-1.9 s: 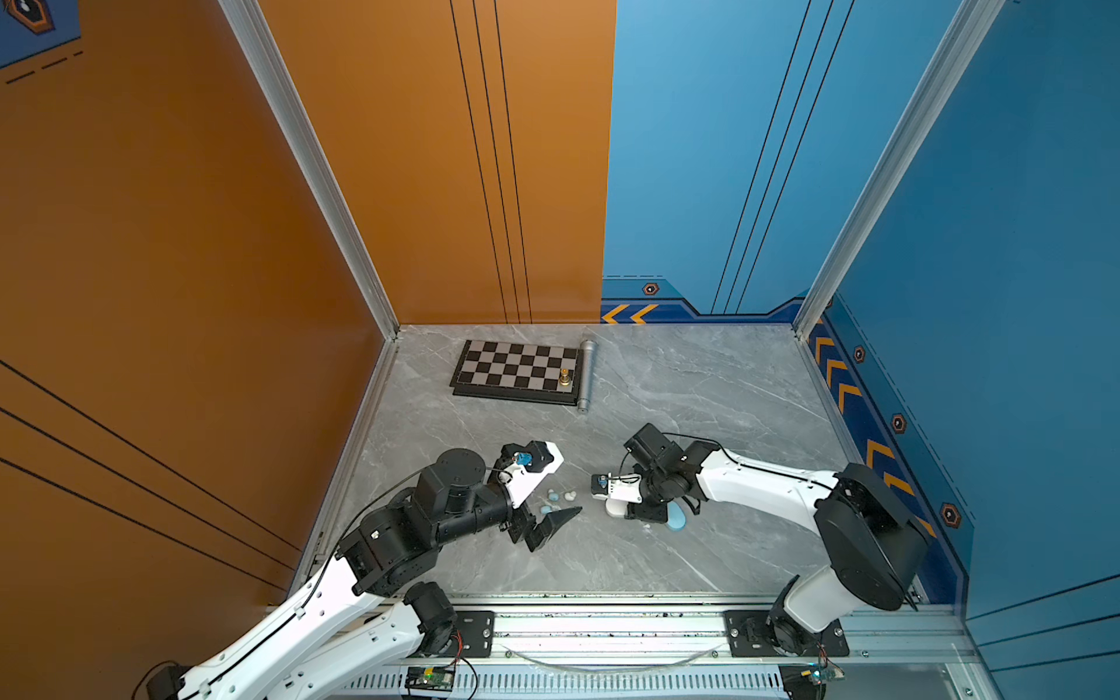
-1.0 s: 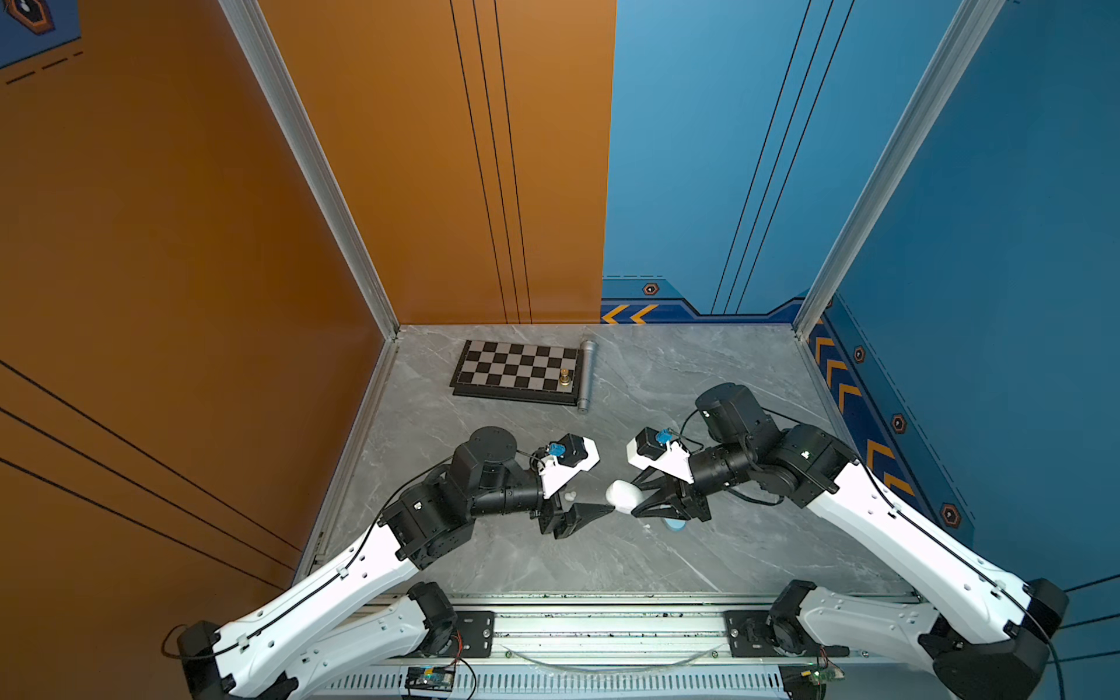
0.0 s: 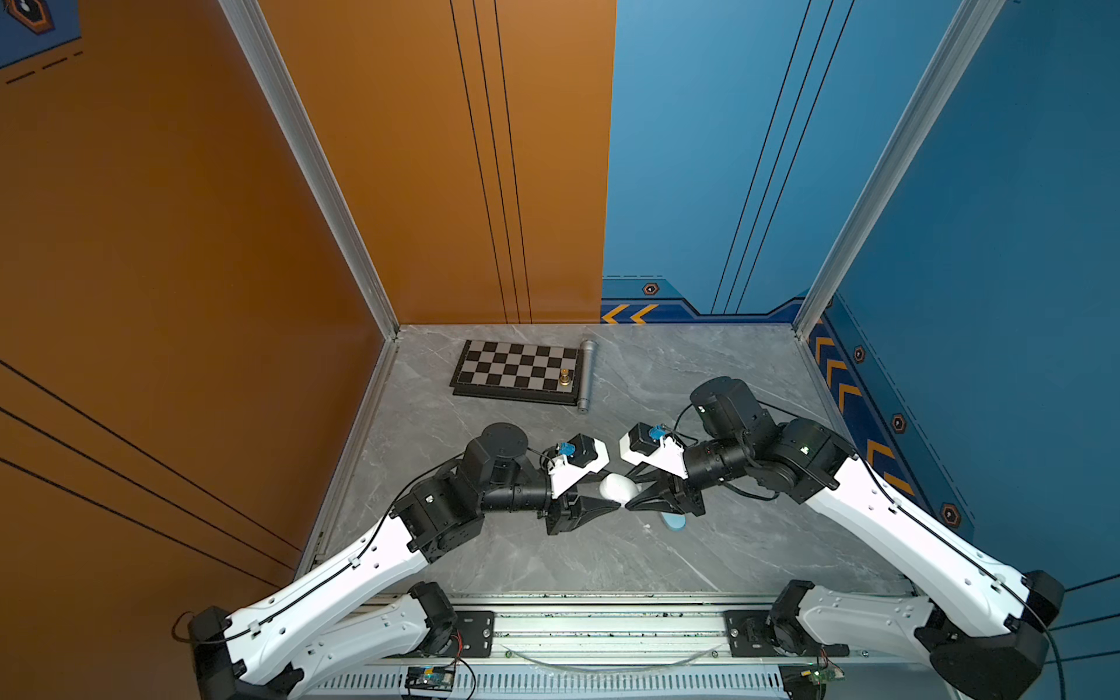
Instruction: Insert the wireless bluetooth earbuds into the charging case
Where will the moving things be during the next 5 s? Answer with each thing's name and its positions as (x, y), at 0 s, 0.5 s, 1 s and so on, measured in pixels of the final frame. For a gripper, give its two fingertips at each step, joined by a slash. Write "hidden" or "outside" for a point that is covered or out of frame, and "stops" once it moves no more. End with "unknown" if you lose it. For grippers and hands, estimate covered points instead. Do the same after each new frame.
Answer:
white charging case: (616, 488) (616, 485) (615, 480) (617, 475) (621, 469) (624, 465) (623, 466) (617, 471) (607, 471) (585, 463) (573, 452)
robot's left gripper: (611, 477)/(618, 506) (612, 479)/(618, 502) (610, 473)/(617, 496) (609, 472)/(616, 495) (613, 466)/(621, 488) (606, 449)/(624, 492) (593, 419)/(612, 461) (609, 441)/(616, 460) (611, 449)/(613, 454) (577, 443)/(579, 447) (560, 433)/(563, 436)
robot's right gripper: (627, 505)/(626, 484) (622, 504)/(622, 473) (623, 492)/(625, 459) (628, 472)/(632, 444) (632, 460)/(633, 453) (638, 453)/(639, 449) (631, 455)/(632, 451) (626, 460)/(627, 456) (626, 459)/(627, 453) (650, 421)/(663, 405) (649, 454)/(659, 445)

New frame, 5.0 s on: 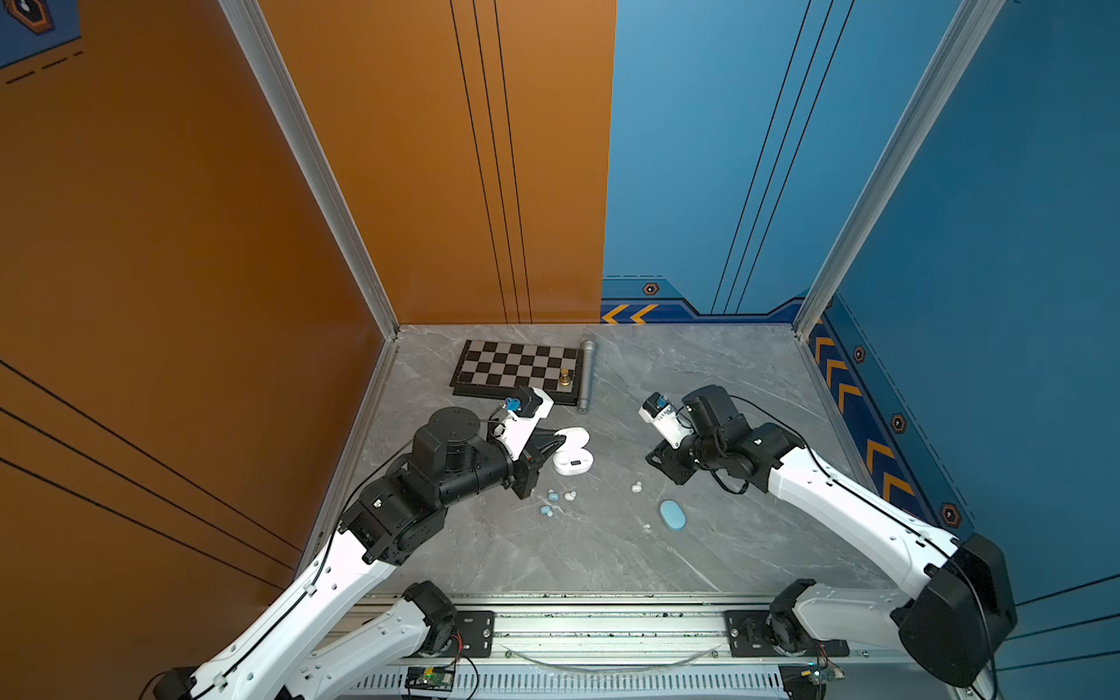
white charging case: (572, 452) (567, 464) (563, 462) (562, 462) (562, 462) (562, 462) (562, 459) (586, 441) (603, 435) (614, 425) (619, 427)
white earbud: (637, 486) hidden hidden hidden hidden hidden hidden hidden (641, 422) (628, 430) (627, 424)
robot's left gripper: (560, 435)/(563, 438) (555, 449)/(558, 451) (550, 448)/(554, 450) (549, 448)/(552, 450) (549, 448)/(552, 450) (549, 447)/(552, 450) (549, 445)/(552, 447) (575, 427)/(578, 429) (594, 422)/(597, 424) (605, 412)/(608, 414) (611, 413)/(614, 416)
robot's right gripper: (648, 460)/(658, 450) (637, 503)/(636, 481) (633, 495)/(631, 475) (636, 488)/(634, 471) (639, 487)/(638, 469) (640, 484)/(639, 475) (635, 468)/(636, 462) (639, 439)/(644, 435) (644, 420)/(648, 420) (634, 431)/(638, 431) (632, 423)/(636, 422)

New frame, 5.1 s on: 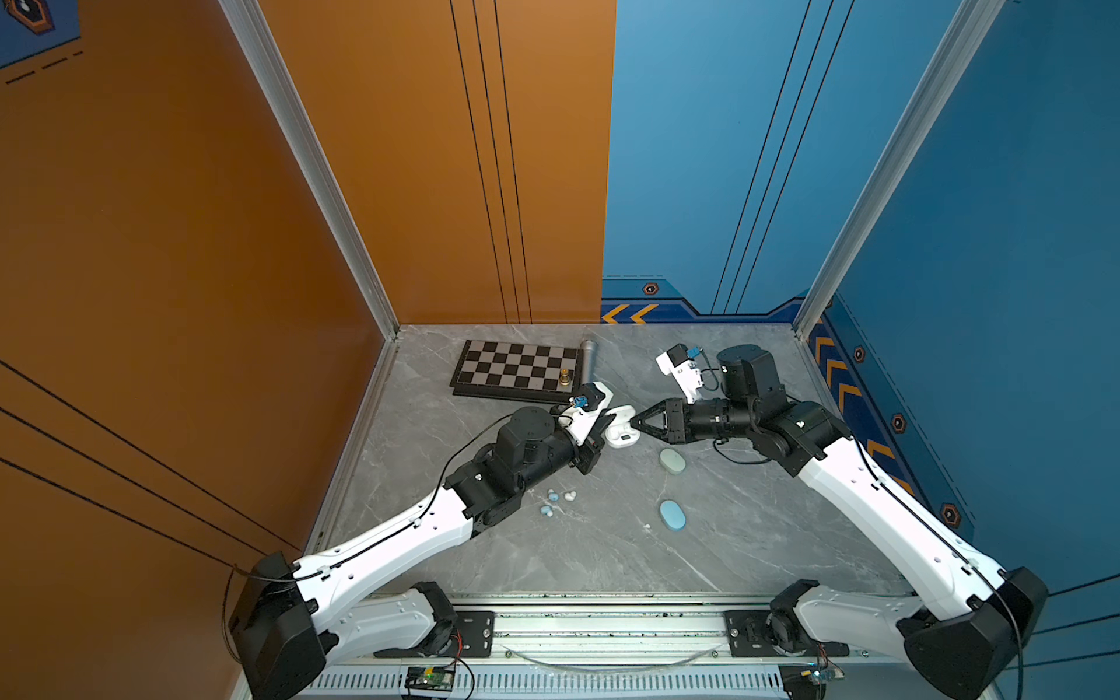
white charging case: (619, 427) (622, 423) (623, 423) (575, 425) (516, 448) (505, 456) (510, 457) (516, 459) (560, 443) (594, 433) (609, 421)
white earbud: (627, 423) (628, 428) (628, 429) (582, 430) (524, 450) (514, 458) (519, 459) (525, 460) (567, 446) (601, 437) (614, 427)
white earbud: (571, 495) (571, 495) (571, 495) (571, 495) (571, 495) (571, 495) hidden hidden hidden (627, 433) (624, 416)
robot's left gripper: (611, 413)/(614, 416) (614, 409)/(617, 412) (614, 409)/(617, 412) (569, 409)/(573, 412) (492, 441)/(496, 443) (491, 447)/(494, 449) (494, 447)/(498, 449) (503, 447)/(506, 449) (546, 430)/(550, 433) (583, 423)/(586, 426) (599, 408)/(602, 410)
robot's right gripper: (632, 423)/(636, 422) (634, 426)/(639, 425) (631, 424)/(642, 421) (640, 408)/(652, 407) (585, 499)/(590, 482) (574, 502)/(574, 482) (570, 496)/(570, 486) (594, 488)/(594, 483) (621, 468)/(624, 465) (636, 426)/(639, 425) (627, 413)/(629, 414)

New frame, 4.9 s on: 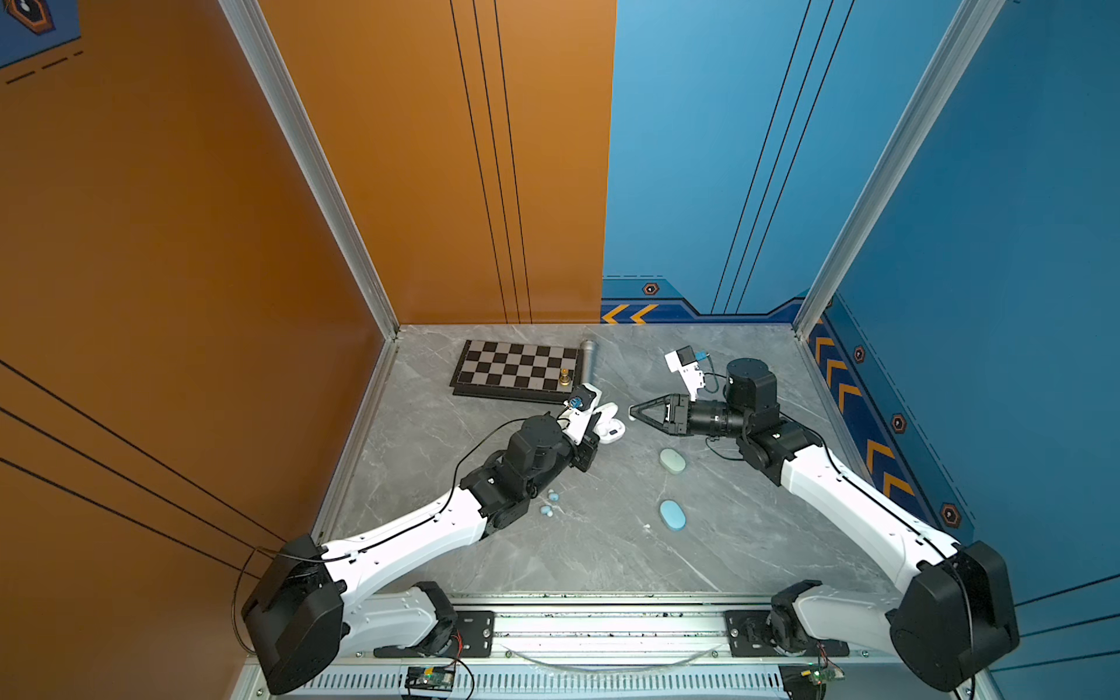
white charging case: (607, 423) (615, 413) (618, 411) (618, 411) (619, 419) (623, 440) (623, 452) stops
white earbud: (614, 427) hidden hidden hidden hidden hidden hidden hidden hidden hidden (628, 459)
white earbud: (627, 415) (616, 418) (614, 416) (614, 417) (616, 420) hidden hidden hidden hidden hidden (618, 464)
robot's left gripper: (596, 412)/(599, 414) (606, 400)/(609, 402) (609, 399)/(613, 401) (610, 399)/(613, 401) (609, 399)/(613, 401) (622, 421)/(625, 423) (607, 436)/(611, 437) (605, 443)/(608, 444) (608, 448)/(611, 450) (610, 443)/(624, 449) (561, 422)/(605, 441)
robot's right gripper: (631, 411)/(633, 411) (619, 415)/(621, 415) (615, 413)/(617, 414) (615, 409)/(619, 410) (621, 395)/(626, 395) (682, 389)/(690, 395) (698, 429)/(707, 439) (699, 429)/(709, 439) (699, 427)/(708, 437) (693, 419)/(709, 433) (648, 412)/(671, 417)

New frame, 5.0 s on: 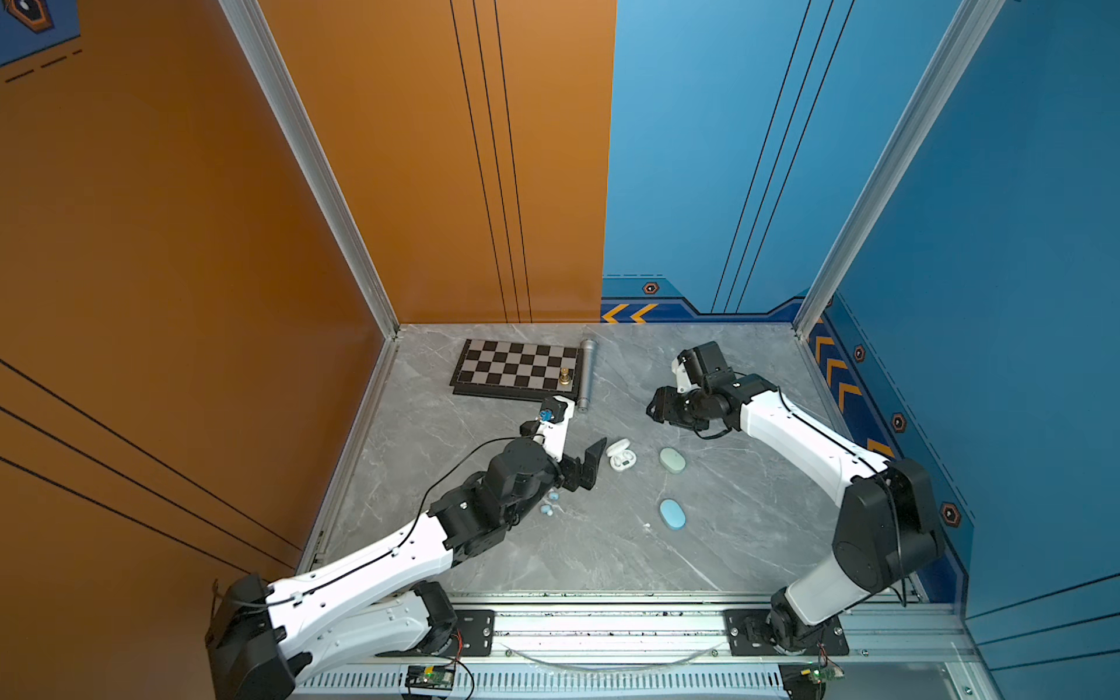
blue charging case: (672, 514) (672, 514) (672, 514) (672, 514) hidden hidden hidden (637, 501) stops
robot's left gripper: (561, 422)/(605, 441) (530, 458)/(574, 473) (529, 459)/(573, 473) (532, 462)/(575, 476) (535, 463)/(577, 477) (535, 463)/(577, 477) (543, 457)/(581, 475) (595, 464)/(613, 510) (621, 488)/(626, 526) (629, 491)/(632, 521) (630, 493)/(633, 517)
robot's right gripper: (648, 412)/(671, 417) (614, 440)/(636, 435) (628, 458)/(649, 451) (662, 498)/(686, 490) (667, 521)/(691, 512) (667, 524)/(685, 517) (659, 511)/(674, 503) (647, 514)/(650, 495) (640, 516)/(639, 496) stops

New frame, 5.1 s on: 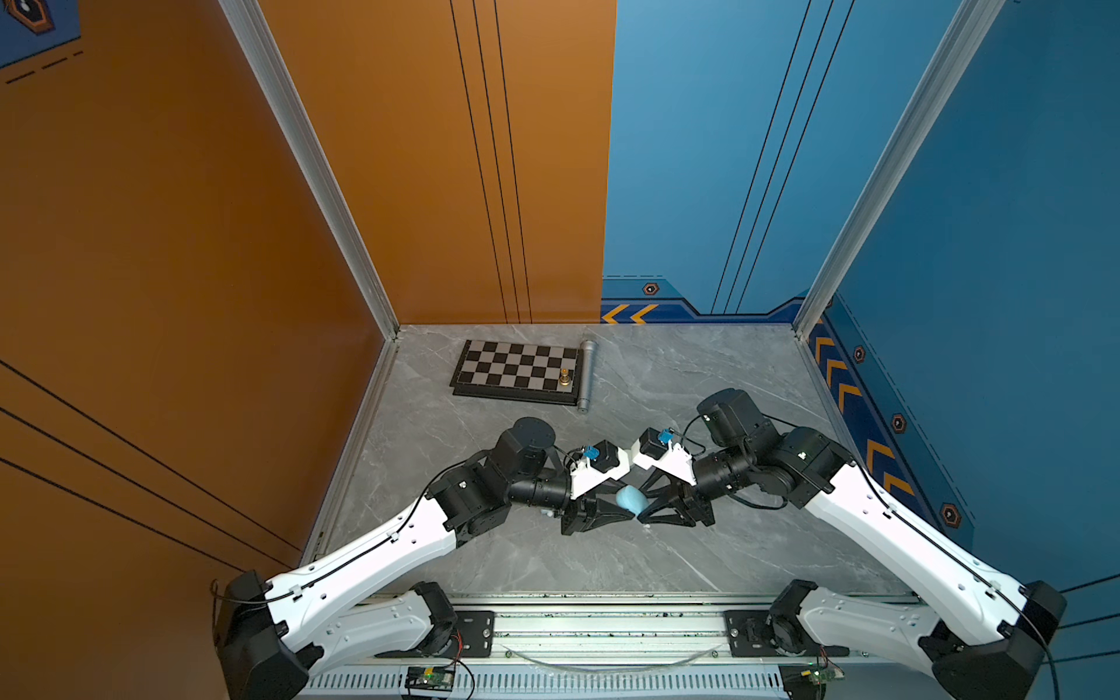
blue charging case: (632, 501) (632, 492) (637, 481) (641, 474) (645, 467) (640, 468) (631, 472) (610, 465) (549, 451) (521, 453) (507, 459)
robot's left gripper: (630, 493)/(633, 517) (628, 486)/(632, 509) (631, 481)/(636, 503) (634, 474)/(640, 495) (627, 458)/(639, 492) (617, 427)/(628, 459) (630, 449)/(633, 459) (609, 444)/(611, 449) (532, 431)/(535, 434) (502, 444)/(505, 446) (490, 448)/(494, 450)
robot's right gripper: (640, 517)/(639, 497) (644, 500)/(647, 475) (647, 473)/(652, 452) (652, 467)/(652, 465) (658, 458)/(659, 456) (647, 462)/(648, 459) (642, 464)/(643, 462) (640, 462)/(647, 445) (621, 436)/(631, 429) (562, 479)/(573, 467) (543, 497)/(555, 480)

